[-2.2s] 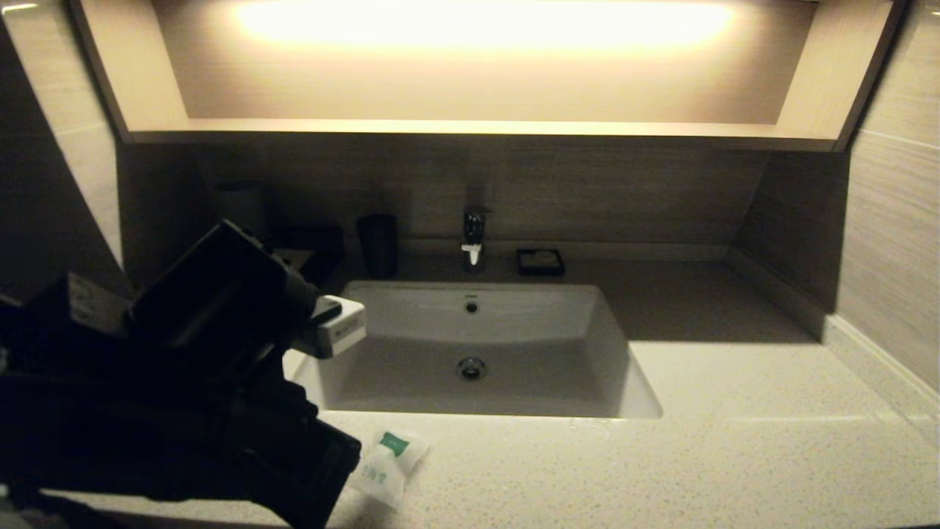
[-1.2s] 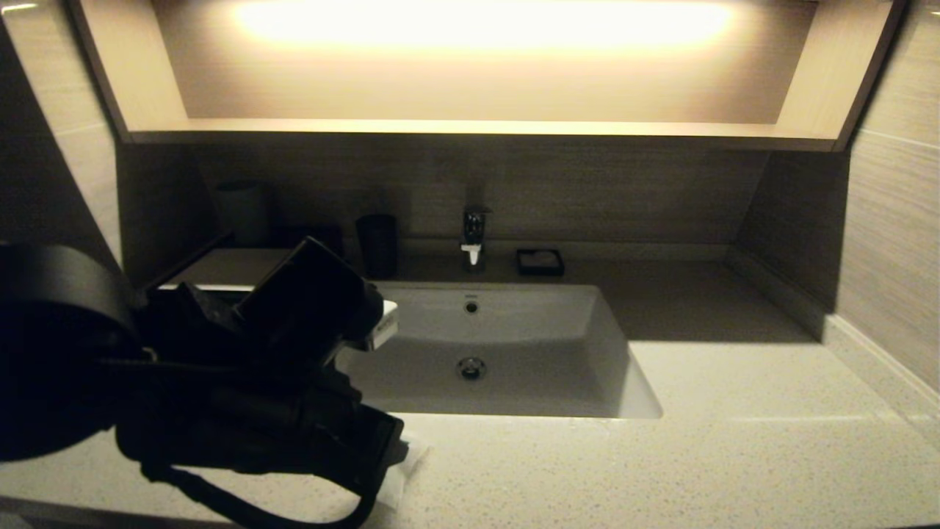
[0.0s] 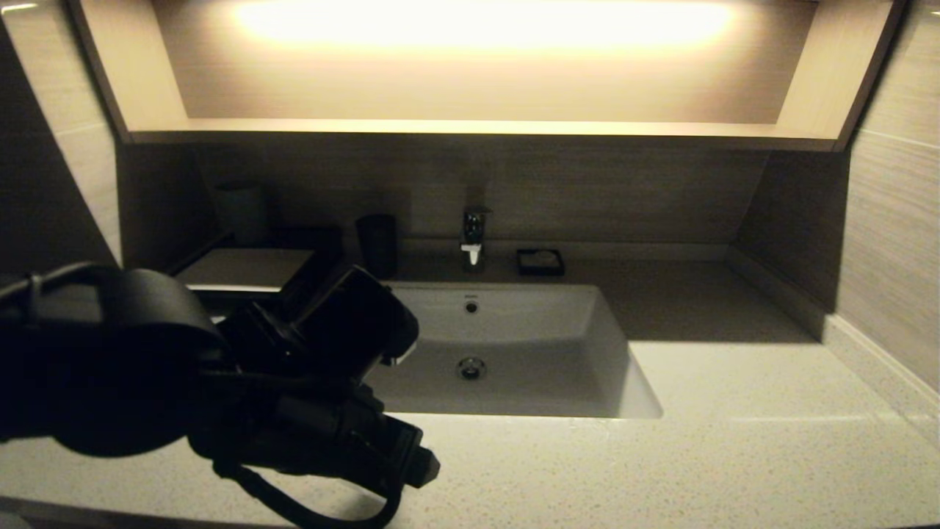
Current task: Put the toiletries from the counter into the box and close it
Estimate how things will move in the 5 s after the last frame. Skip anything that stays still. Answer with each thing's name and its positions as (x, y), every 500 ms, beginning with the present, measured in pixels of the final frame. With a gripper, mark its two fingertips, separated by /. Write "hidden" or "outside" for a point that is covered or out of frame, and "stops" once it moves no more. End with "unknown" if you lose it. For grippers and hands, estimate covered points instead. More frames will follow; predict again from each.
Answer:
white toiletry packet with green label: hidden hidden hidden hidden hidden hidden (388, 467) (358, 424) (329, 381) (268, 307) (238, 286)
robot's left gripper: (354, 432)/(433, 467) (351, 430)/(431, 466) (349, 433)/(430, 468) (346, 438)/(427, 473) (349, 437)/(429, 471) (351, 436)/(432, 470) (372, 445)/(407, 459) (382, 443)/(384, 444) (336, 376)/(338, 377) (267, 296)/(269, 296) (243, 279)/(245, 279)

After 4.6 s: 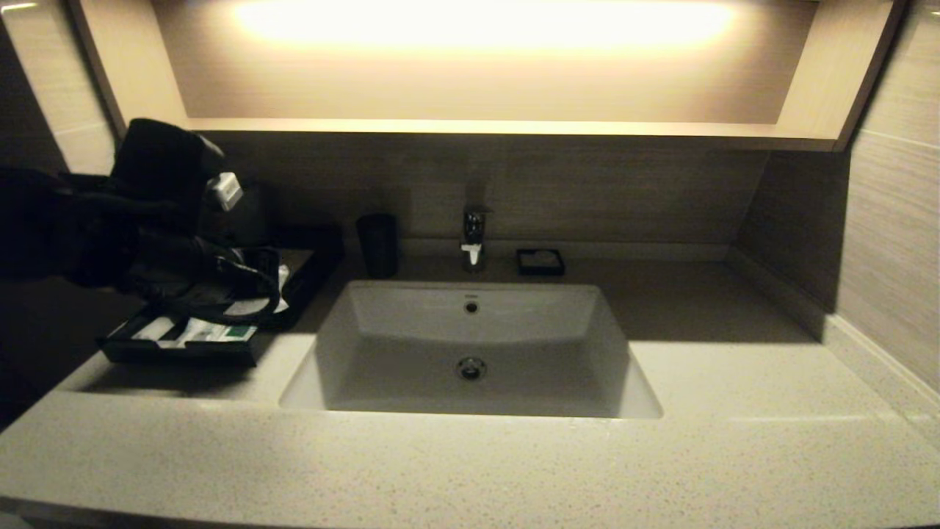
white toiletry packet with green label: (256, 292) (233, 284) (217, 284) (213, 291) (216, 300) (218, 309) (221, 318) stops
robot's left gripper: (260, 288)/(262, 288) (238, 275)/(240, 275) (218, 274)/(220, 274) (210, 285)/(212, 284) (216, 299)/(218, 299) (221, 308)/(223, 307) (226, 313)/(228, 312) (228, 316)/(230, 316) (213, 321)/(242, 311) (192, 319)/(251, 300) (172, 314)/(245, 290)

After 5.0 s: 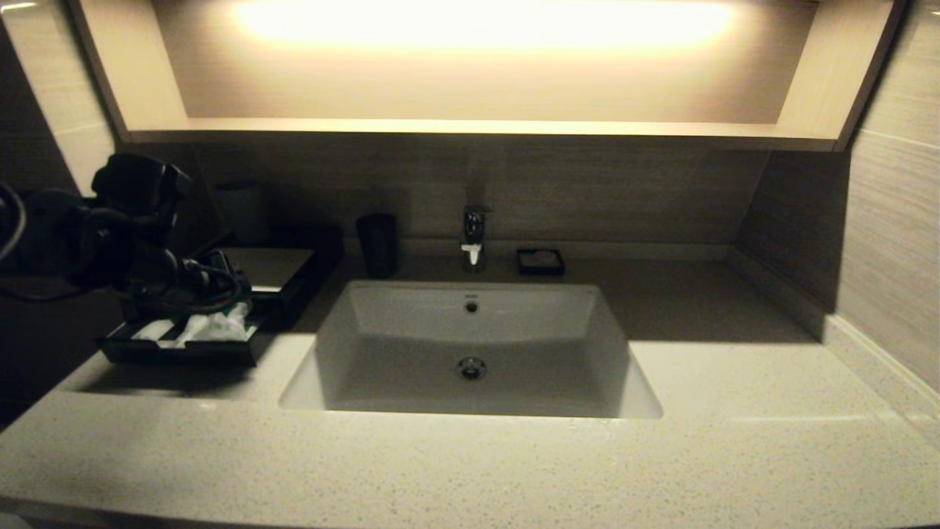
black box drawer: (195, 328) (195, 328) (195, 328) (195, 328) (195, 328) (195, 328) (196, 327) (198, 325) (203, 320) (211, 312) (217, 306)
robot's left gripper: (172, 314)/(245, 290) (180, 316)/(208, 307) (177, 343)/(180, 342) (164, 352)/(166, 352) (167, 361)/(169, 360) (179, 367)/(181, 366) (187, 364)/(190, 363) (193, 356)/(196, 355) (201, 347)/(203, 346) (210, 344)/(212, 343) (218, 335)/(220, 334)

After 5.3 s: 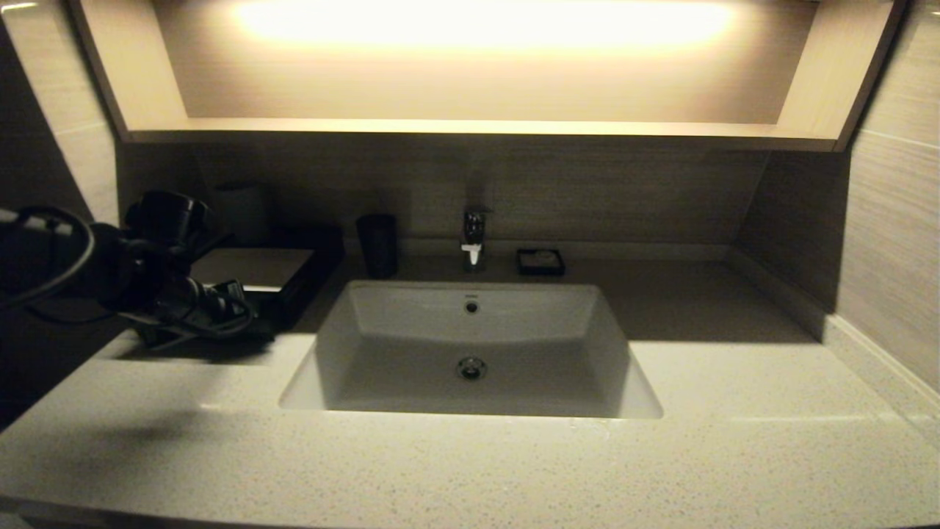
robot's left gripper: (222, 328)/(224, 327) (229, 323)/(231, 323) (233, 314)/(235, 314) (236, 310)/(238, 310) (238, 309)/(240, 308) (234, 306)/(235, 306) (205, 297)/(207, 297) (231, 246)/(233, 245) (298, 223)/(300, 223) (339, 234)/(341, 234) (337, 252)/(363, 252)

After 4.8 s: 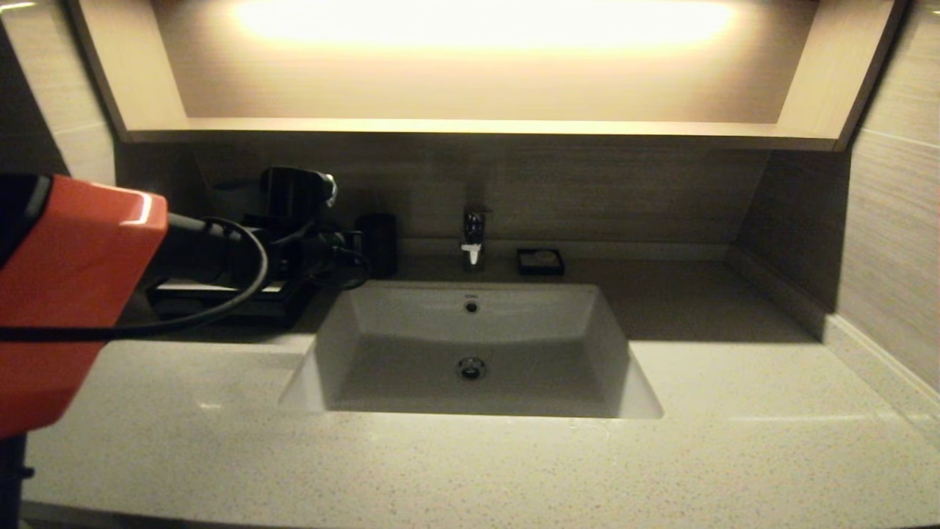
robot's left gripper: (342, 248)/(353, 248) (339, 253)/(378, 253) (341, 253)/(391, 253) (345, 254)/(397, 253) (349, 254)/(401, 253) (353, 254)/(404, 253) (353, 253)/(404, 253) (353, 248)/(403, 248) (353, 248)/(403, 247) (358, 247)/(398, 246) (360, 245)/(390, 244)

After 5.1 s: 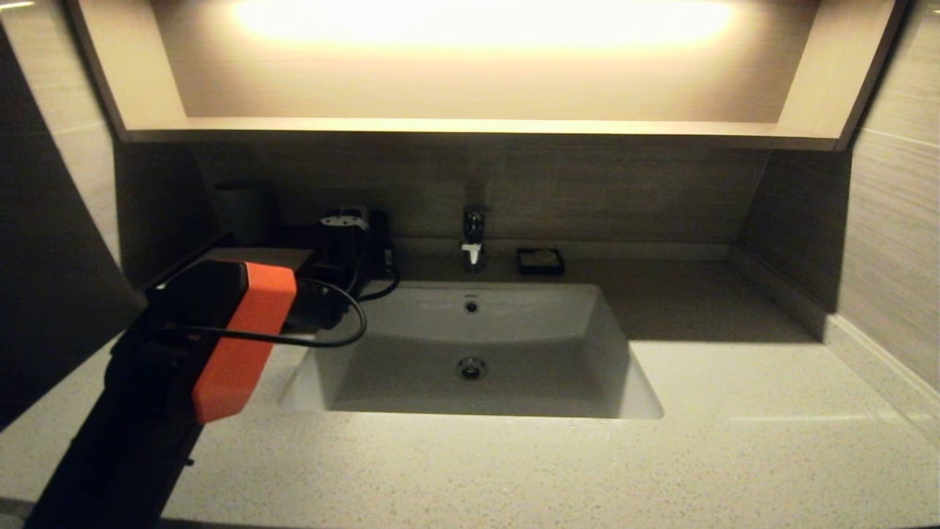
dark cup: (373, 242) (368, 231) (358, 219) (345, 207) (325, 198) (315, 197) (305, 196) (301, 199) (299, 202) stops
robot's left gripper: (360, 244)/(389, 244) (356, 233)/(386, 232) (348, 223)/(378, 222) (331, 210)/(362, 209) (309, 204)/(341, 202) (299, 203)/(332, 201) (291, 202)/(324, 201) (287, 204)/(319, 203) (284, 208)/(317, 206) stops

